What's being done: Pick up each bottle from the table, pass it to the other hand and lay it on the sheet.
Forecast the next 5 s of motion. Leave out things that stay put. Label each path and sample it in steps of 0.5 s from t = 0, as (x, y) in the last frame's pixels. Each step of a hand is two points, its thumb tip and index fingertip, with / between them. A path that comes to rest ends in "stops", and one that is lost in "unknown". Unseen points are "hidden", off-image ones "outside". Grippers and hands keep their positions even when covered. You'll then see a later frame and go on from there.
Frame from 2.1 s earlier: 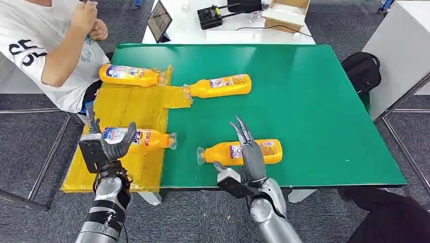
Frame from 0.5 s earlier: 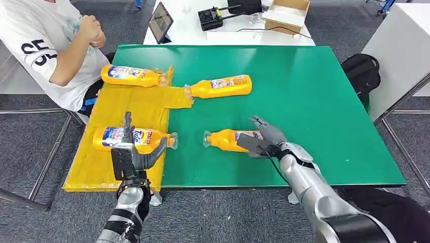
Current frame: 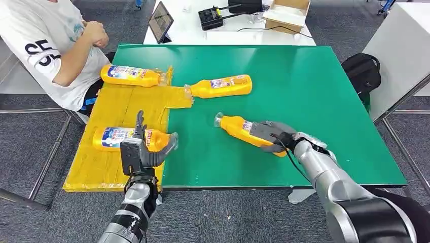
orange detergent bottle: (253, 134) (256, 135) (233, 117) (256, 99) (245, 113) (227, 126) (211, 136) (195, 146) (186, 150) (179, 152) (168, 145)
orange detergent bottle: (133, 139) (133, 139) (133, 139) (133, 139) (133, 139) (133, 127) (132, 112) (131, 98) stops
left robot hand: (175, 135)/(141, 111) (177, 138)/(145, 113) (176, 141)/(145, 118) (182, 146)/(153, 120) (190, 149)/(166, 119) (195, 153)/(172, 122) (198, 157)/(176, 126) (202, 160)/(181, 131) (198, 160)/(180, 134) (192, 159)/(177, 137) (184, 150)/(170, 132)
right robot hand: (262, 148)/(253, 126) (262, 149)/(257, 127) (242, 140)/(248, 114) (255, 130)/(279, 102) (245, 142)/(268, 113) (231, 154)/(249, 124) (217, 164)/(232, 133) (203, 175)/(215, 142) (194, 179)/(205, 146) (187, 181)/(197, 149) (180, 181)/(190, 146)
human hand (person in white shirt) on the left: (93, 22)/(103, 26) (92, 22)/(101, 27) (89, 17)/(97, 21) (88, 18)/(108, 27) (101, 23)/(113, 26) (101, 23)/(111, 27) (97, 23)/(107, 28) (93, 22)/(103, 30) (100, 27)/(109, 34) (110, 34)/(118, 39) (117, 37)/(125, 41)
human hand (person in white shirt) on the right: (101, 34)/(95, 44) (101, 31)/(97, 42) (101, 29)/(99, 39) (108, 32)/(109, 43) (108, 34)/(107, 44) (107, 35)/(105, 45) (106, 36)/(104, 47) (105, 37)/(103, 48) outside outside outside

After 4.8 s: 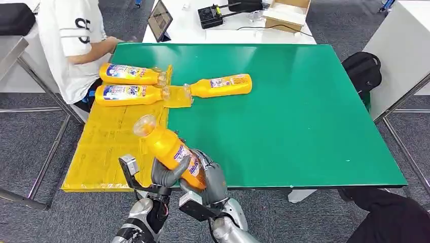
orange detergent bottle: (175, 154) (159, 132) (137, 112) (125, 114) (126, 129) (133, 140) (136, 138) (138, 138) (138, 138) (136, 133) (129, 114)
orange detergent bottle: (220, 87) (220, 87) (220, 87) (231, 96) (245, 118) (242, 156) stops
left robot hand: (188, 158)/(176, 138) (177, 138)/(160, 122) (157, 118)/(130, 100) (141, 122)/(119, 97) (139, 140)/(136, 112) (144, 150)/(144, 123) (152, 142)/(144, 116) (158, 139)/(148, 114) (153, 134)/(148, 111) (123, 119)/(96, 105) (114, 123)/(64, 108)
right robot hand: (182, 182)/(192, 151) (177, 179)/(188, 138) (191, 169)/(201, 118) (213, 161)/(222, 108) (217, 162)/(227, 108) (215, 164)/(222, 109) (209, 165)/(214, 112) (205, 164)/(209, 114) (203, 164)/(208, 115) (208, 164)/(215, 121) (225, 165)/(230, 130)
human hand (person in white shirt) on the left: (116, 38)/(124, 42) (120, 35)/(128, 40) (124, 23)/(133, 30) (163, 58)/(174, 64) (214, 125)/(225, 130) (191, 120)/(198, 127) (91, 4)/(101, 11) (78, 20)/(87, 27) (98, 79)/(107, 84) (104, 102)/(113, 107) (103, 102)/(111, 107)
human hand (person in white shirt) on the right: outside outside outside outside outside outside (133, 43)/(140, 41) (119, 47)/(125, 49) (103, 53)/(112, 57) (97, 63)/(113, 63) (100, 70)/(116, 69)
human hand (person in black): outside outside (372, 224)/(367, 230) (364, 222)/(360, 228) (354, 219)/(351, 226) (359, 220)/(353, 227) (398, 228)/(371, 217) (418, 231)/(396, 219) (411, 236)/(400, 242) outside outside

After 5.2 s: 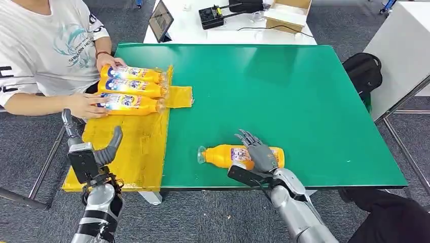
orange detergent bottle: (243, 157) (256, 151) (269, 146) (277, 144) (279, 142) (277, 126) (276, 110) (264, 110) (247, 121) (235, 130) (209, 137)
left robot hand: (118, 128)/(67, 110) (128, 129)/(80, 109) (137, 131)/(92, 108) (144, 130)/(102, 107) (150, 131)/(110, 107) (155, 132)/(116, 107) (161, 133)/(123, 107) (176, 138)/(145, 107) (194, 147)/(173, 108) (207, 156)/(192, 111) (216, 164)/(199, 117)
right robot hand: (234, 166)/(235, 135) (248, 162)/(249, 130) (262, 159)/(262, 126) (272, 156)/(270, 129) (275, 154)/(274, 130) (270, 141)/(281, 116) (265, 129)/(289, 103) (256, 130)/(282, 103) (242, 140)/(265, 112) (229, 148)/(250, 121) (207, 157)/(223, 127)
human hand (person in white shirt) on the left: (100, 95)/(108, 99) (99, 86)/(108, 90) (95, 77)/(104, 81) (85, 72)/(92, 77) (96, 94)/(99, 101) (95, 96)/(98, 102) (93, 97)/(97, 104) outside outside outside outside
human hand (person in white shirt) on the right: (100, 70)/(116, 69) (100, 73)/(115, 74) (100, 76)/(115, 77) (105, 67)/(117, 65) (118, 33)/(125, 29) (122, 38)/(130, 36) (126, 43)/(134, 42) outside outside outside outside

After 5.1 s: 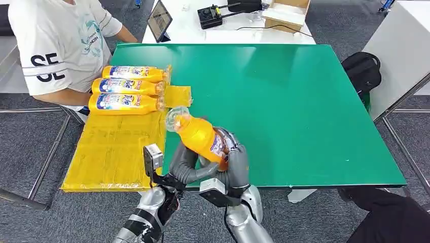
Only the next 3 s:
orange detergent bottle: (202, 139) (198, 142) (186, 144) (178, 146) (175, 146) (155, 129) (128, 116)
left robot hand: (217, 166)/(200, 119) (216, 164)/(203, 119) (207, 159)/(195, 120) (201, 155)/(189, 123) (198, 152)/(188, 129) (173, 128)/(155, 115) (147, 112)/(122, 106)
right robot hand: (201, 160)/(216, 128) (198, 164)/(211, 132) (191, 171)/(200, 135) (186, 175)/(193, 137) (184, 175)/(191, 137) (173, 171)/(183, 128) (182, 163)/(188, 119)

